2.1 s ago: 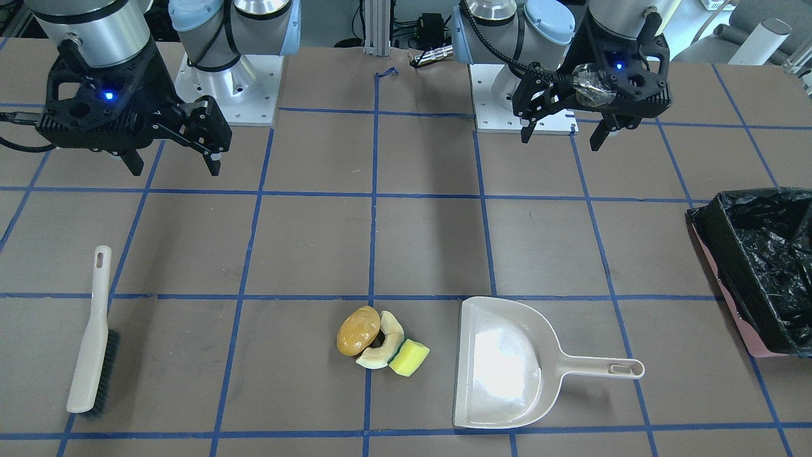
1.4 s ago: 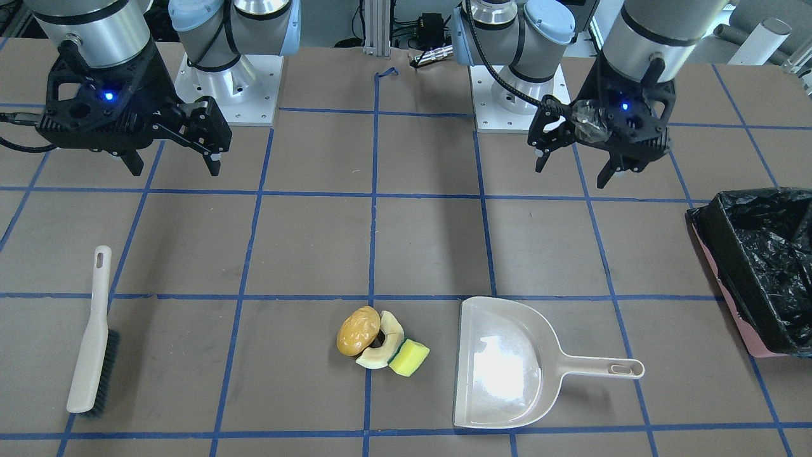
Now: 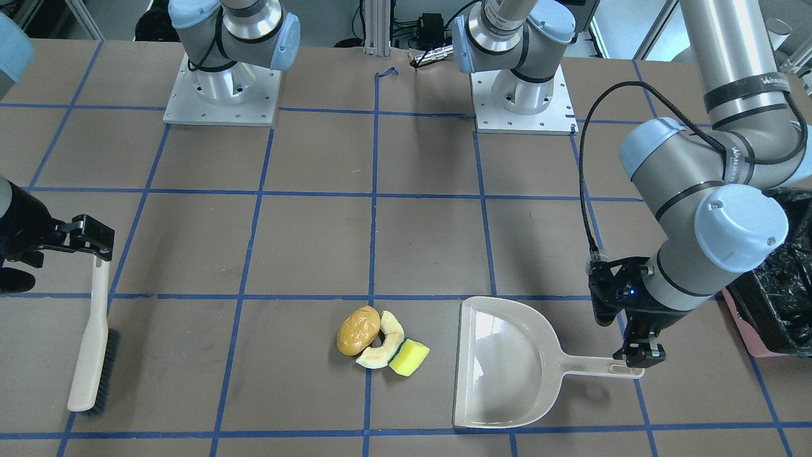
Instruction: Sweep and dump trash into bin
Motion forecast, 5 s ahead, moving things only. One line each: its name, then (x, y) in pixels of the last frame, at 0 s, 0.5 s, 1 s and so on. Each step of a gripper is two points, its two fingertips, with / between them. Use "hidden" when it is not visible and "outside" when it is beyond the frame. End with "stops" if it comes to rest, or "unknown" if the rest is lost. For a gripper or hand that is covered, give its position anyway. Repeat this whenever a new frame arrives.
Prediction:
white hand brush: (94, 340) (94, 340) (94, 340) (97, 340) (101, 339) (104, 338) (109, 336) (113, 333) (150, 322) (214, 303) (279, 285)
robot's left gripper: (617, 356)/(609, 314) (611, 377)/(602, 334) (603, 384)/(594, 342) (598, 382)/(592, 349) (595, 375)/(591, 357) (595, 373)/(591, 355) (592, 371)/(588, 353) stops
robot's right gripper: (109, 256)/(45, 261) (120, 280)/(64, 290) (127, 281)/(82, 291) (119, 275)/(93, 281) (117, 273)/(91, 279) (113, 275)/(93, 279) (107, 276)/(92, 279) (117, 269)/(102, 270) (165, 259)/(150, 259) (244, 249)/(230, 247) (322, 229)/(310, 225)

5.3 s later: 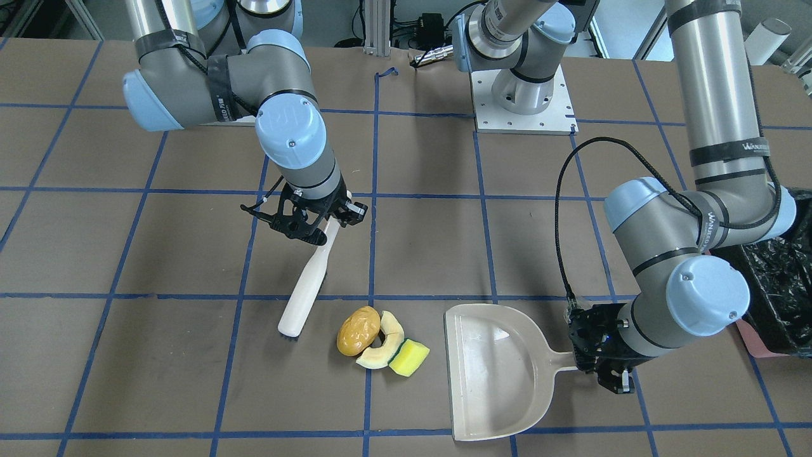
white hand brush: (312, 275) (334, 289) (356, 303) (393, 318) (431, 332) (465, 342) (480, 341) (442, 345) (405, 348) (338, 351) (235, 353)
white dustpan: (513, 369) (513, 369) (513, 369) (513, 369) (513, 369) (513, 369) (512, 369) (510, 370) (509, 370) (522, 370) (559, 366)
brown potato: (358, 330) (366, 333) (376, 338) (417, 356) (459, 374) (496, 390) (515, 397) (507, 396) (498, 394) (511, 393) (553, 389)
pale curved melon slice: (384, 343) (392, 344) (401, 345) (436, 348) (471, 351) (495, 354) (491, 358) (490, 359) (489, 359) (504, 358) (544, 352)
yellow and green sponge: (409, 358) (414, 361) (422, 363) (460, 361) (499, 359) (525, 357) (524, 353) (522, 353) (520, 353) (535, 352) (576, 347)
robot's left gripper: (587, 371)/(583, 353) (586, 371)/(582, 353) (586, 371)/(582, 353) (586, 371)/(582, 353) (585, 371)/(581, 353) (585, 371)/(581, 353) (585, 371)/(581, 353) (585, 370)/(580, 352) (581, 371)/(577, 353) (587, 372)/(582, 353) (640, 366)/(634, 348)
robot's right gripper: (345, 221)/(333, 217) (372, 225)/(360, 221) (386, 239)/(374, 236) (407, 257)/(395, 253) (435, 267)/(422, 265) (472, 269)/(458, 270) (480, 269)/(466, 270) (449, 269)/(436, 270) (428, 271)/(414, 271) (366, 282)/(352, 280) (261, 284)/(247, 283)

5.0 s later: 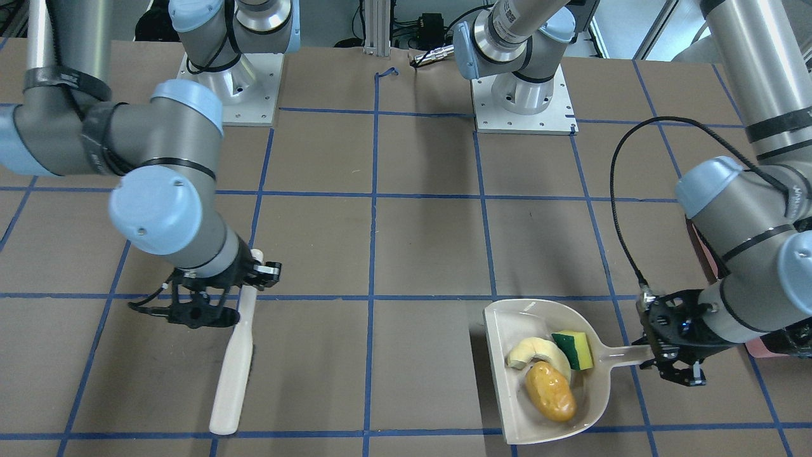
white hand brush: (237, 353) (175, 353) (112, 354) (82, 351) (83, 345) (84, 339) (86, 338) (89, 338) stops
white dustpan: (556, 368) (641, 322) (727, 276) (778, 248) (795, 236) (811, 225) (811, 218) (811, 212) (811, 208) stops
brown potato: (549, 391) (641, 349) (733, 307) hidden hidden hidden hidden (783, 259) (778, 260) (768, 261) (759, 261)
pale curved melon slice: (540, 354) (625, 309) (709, 264) (762, 237) (786, 226) (809, 215) (804, 215) (799, 216) (786, 222) (766, 235) (747, 246)
yellow and green sponge: (572, 349) (657, 307) (742, 265) hidden hidden hidden hidden hidden hidden hidden (811, 213)
robot's left gripper: (637, 367)/(631, 348) (721, 339)/(713, 321) outside outside outside outside outside outside outside outside outside
robot's right gripper: (266, 285)/(251, 283) (162, 280)/(147, 280) (114, 289)/(99, 289) (112, 284)/(98, 284) (114, 278)/(101, 278) (111, 275)/(98, 275) (115, 273)/(101, 274) (115, 274)/(101, 275) (117, 275)/(100, 276) (118, 276)/(97, 276) (93, 277)/(47, 277)

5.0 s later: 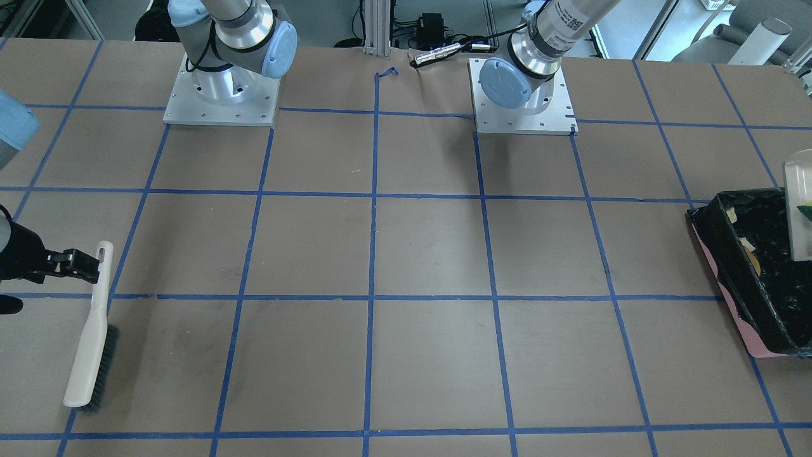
white dustpan: (811, 203) (811, 203) (811, 203) (811, 203) (810, 202) (807, 201) (753, 219) (680, 243) (607, 267) (557, 309) (525, 340)
yellow and green sponge: (811, 213) (808, 216) (805, 218) (801, 220) hidden hidden hidden hidden (775, 254) stops
robot's left gripper: outside outside outside outside outside outside outside (808, 236)/(800, 219) (705, 264)/(697, 247) (639, 313)/(632, 296) (603, 337)/(598, 319)
robot's right gripper: (95, 277)/(51, 277) (59, 227)/outside (29, 186)/outside (122, 188)/(50, 178) (180, 166)/(109, 161) (185, 165)/(116, 161) (187, 159)/(118, 155) stops

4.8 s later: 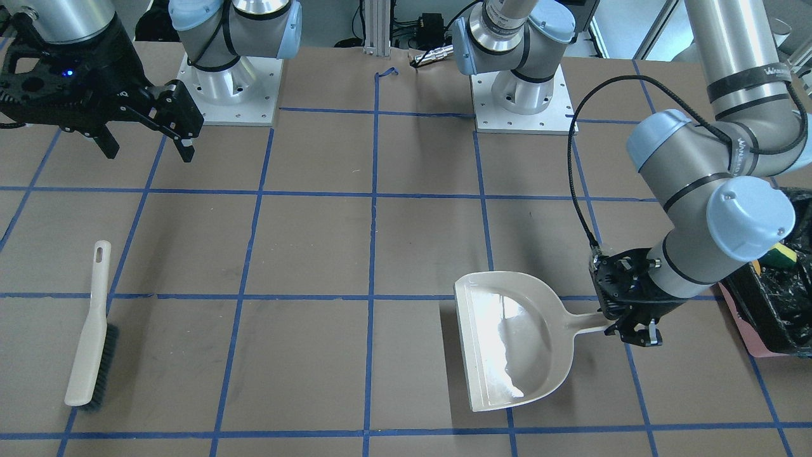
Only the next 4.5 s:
white dustpan: (524, 338) (526, 344) (528, 351) stops
robot's left gripper: (607, 332)/(601, 315) (609, 346)/(604, 328) (607, 354)/(603, 337) (607, 357)/(602, 337) (609, 364)/(598, 330) (588, 340)/(568, 300) (579, 255)/(539, 210) (592, 192)/(536, 161) (612, 187)/(544, 169) (613, 176)/(544, 163)

